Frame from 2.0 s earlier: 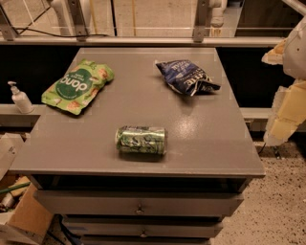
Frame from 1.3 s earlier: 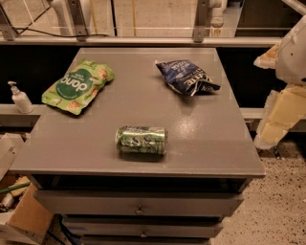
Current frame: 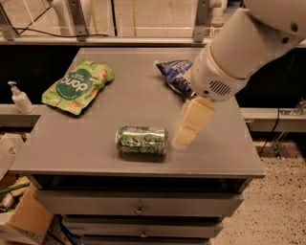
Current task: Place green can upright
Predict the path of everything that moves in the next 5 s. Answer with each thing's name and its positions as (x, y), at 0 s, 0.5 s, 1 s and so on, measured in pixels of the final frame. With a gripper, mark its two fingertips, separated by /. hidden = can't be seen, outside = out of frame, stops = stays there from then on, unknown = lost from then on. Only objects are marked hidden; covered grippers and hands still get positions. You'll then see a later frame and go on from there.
robot gripper: (178, 146)/(185, 76) (161, 154)/(172, 86) (152, 158)/(166, 92) (149, 160)/(163, 95) (142, 161)/(156, 97) (135, 161)/(148, 97) (131, 160)/(143, 97) (127, 161)/(137, 98) (123, 164)/(132, 101) (124, 164)/(132, 102) (128, 164)/(134, 103)

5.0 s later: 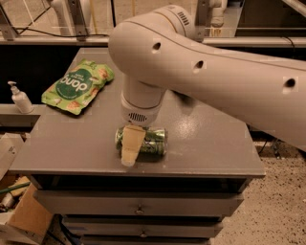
green soda can: (142, 140) (143, 135) (143, 132) (142, 126) (138, 111) (129, 101) (120, 92) (121, 95) (121, 98) (121, 106) (122, 110)
robot gripper: (128, 164)/(134, 103) (130, 151)/(134, 115) (131, 146)/(134, 119) (128, 139)/(133, 112) (122, 123)/(130, 94) (113, 110)/(123, 82) (103, 96)/(116, 70) (105, 97)/(120, 74) (107, 98)/(123, 78) (107, 107)/(123, 87) (109, 112)/(124, 92)

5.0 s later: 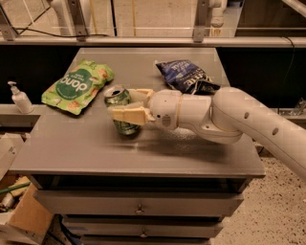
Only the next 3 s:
green soda can: (122, 110) (124, 110) (131, 112) (138, 110) stops
robot gripper: (109, 112)/(124, 92) (111, 113)/(127, 94) (120, 115)/(139, 96) (128, 122)/(150, 95) (131, 138)/(162, 90) (147, 135)/(179, 85) (176, 134)/(206, 79)

